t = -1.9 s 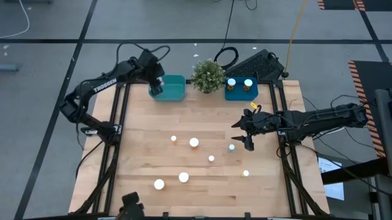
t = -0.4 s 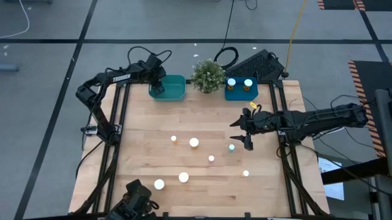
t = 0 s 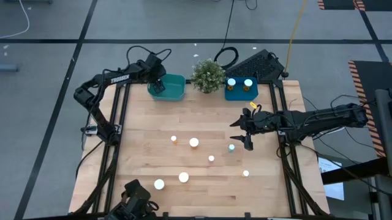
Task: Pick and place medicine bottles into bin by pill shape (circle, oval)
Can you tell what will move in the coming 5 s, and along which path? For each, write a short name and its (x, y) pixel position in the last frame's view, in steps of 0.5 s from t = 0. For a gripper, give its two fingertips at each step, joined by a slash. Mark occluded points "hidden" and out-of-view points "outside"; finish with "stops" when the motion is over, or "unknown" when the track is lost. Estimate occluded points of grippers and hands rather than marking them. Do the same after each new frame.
robot's left gripper: (156, 75)/(160, 83) (157, 74)/(162, 82) (160, 79)/(165, 87) (169, 109)/(172, 118) (171, 127)/(172, 138) (171, 135)/(171, 145) stops
robot's right gripper: (230, 137)/(230, 126) (230, 137)/(230, 127) (230, 137)/(230, 127) (230, 145)/(230, 135) (222, 142)/(223, 132) (206, 144)/(208, 133) (202, 146)/(204, 132) (196, 148)/(197, 134) (192, 149)/(193, 136) stops

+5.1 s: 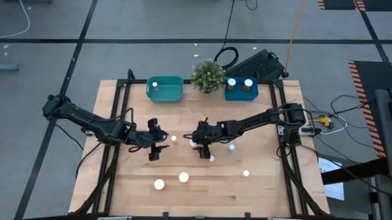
large amber pill bottle: (194, 144) (194, 144) (203, 133) (223, 97) (235, 80) (238, 81) (238, 84) stops
robot's right gripper: (193, 148)/(193, 139) (193, 147)/(193, 139) (202, 136)/(201, 128) (221, 99)/(223, 91) (234, 79)/(237, 73) (236, 82)/(241, 77) (237, 85)/(241, 80) (236, 86)/(240, 81) (235, 86)/(241, 80) (239, 84)/(245, 77) (242, 91)/(248, 84)

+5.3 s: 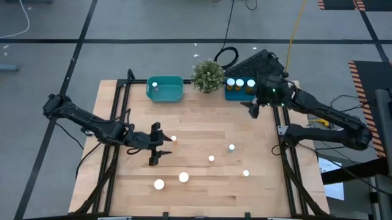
small orange pill bottle: (174, 140) (174, 140) (174, 140) (174, 140) (174, 140) (174, 140) (174, 140) (174, 140) hidden (168, 85) hidden
robot's left gripper: (173, 142)/(172, 153) (168, 158)/(167, 169) (171, 143)/(172, 153) (175, 133)/(176, 143) (174, 132)/(174, 142) (174, 132)/(174, 142) (175, 134)/(175, 140) (175, 134)/(174, 139) (174, 120)/(174, 125) (170, 84)/(171, 89) (165, 83)/(167, 87)
robot's right gripper: (240, 103)/(245, 94) (237, 125)/(238, 115) (235, 129)/(236, 119) stops

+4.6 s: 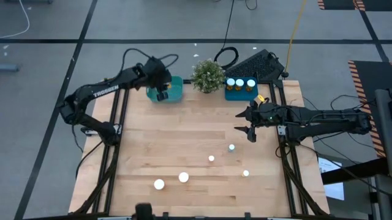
robot's left gripper: (167, 80)/(169, 85) (166, 84)/(167, 88) (163, 80)/(165, 84) (164, 81)/(166, 85) (164, 81)/(166, 85) (163, 81)/(165, 85) (161, 77)/(164, 84) (164, 80)/(167, 88) (186, 115)/(186, 125) (201, 141)/(199, 151) (212, 148)/(210, 158)
robot's right gripper: (234, 127)/(235, 117) (234, 128)/(235, 117) (234, 128)/(235, 117) (234, 128)/(235, 117) (234, 128)/(235, 117) (234, 128)/(235, 117) (234, 128)/(235, 117) (236, 136)/(237, 126) (239, 154)/(241, 144) (237, 158)/(240, 148) (238, 159)/(240, 149)

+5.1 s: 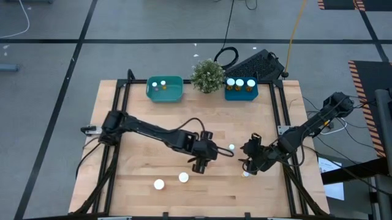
robot's left gripper: (213, 149)/(210, 159) (213, 152)/(210, 163) (214, 153)/(210, 163) (214, 153)/(211, 161) (213, 155)/(211, 162) (213, 156)/(211, 161) (207, 144)/(205, 149) (190, 105)/(190, 110) (176, 77)/(177, 81) (176, 80)/(177, 84) (174, 83)/(176, 86)
robot's right gripper: (238, 159)/(240, 149) (238, 160)/(240, 149) (238, 160)/(240, 150) (238, 160)/(240, 150) (239, 162)/(240, 151) (239, 162)/(240, 151) (238, 162)/(240, 151) (234, 154)/(236, 144) (233, 151)/(236, 140) (231, 148)/(234, 137) (231, 148)/(234, 137)

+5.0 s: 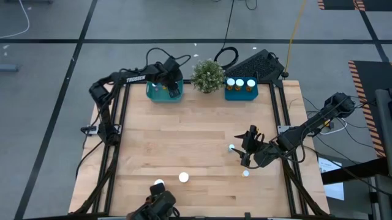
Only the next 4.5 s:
robot's left gripper: (174, 83)/(176, 86) (172, 81)/(175, 87) (172, 79)/(175, 87) (170, 78)/(173, 86) (172, 99)/(175, 108) (176, 116)/(177, 126) (174, 126)/(174, 136) (177, 125)/(177, 135) (179, 123)/(180, 133) (181, 122)/(181, 132)
robot's right gripper: (231, 148)/(234, 137) (231, 148)/(234, 137) (231, 148)/(234, 137) (231, 150)/(234, 139) (232, 154)/(234, 143) (233, 155)/(234, 144) (235, 153)/(236, 146) (239, 151)/(240, 145) (237, 151)/(238, 145) (236, 151)/(236, 145)

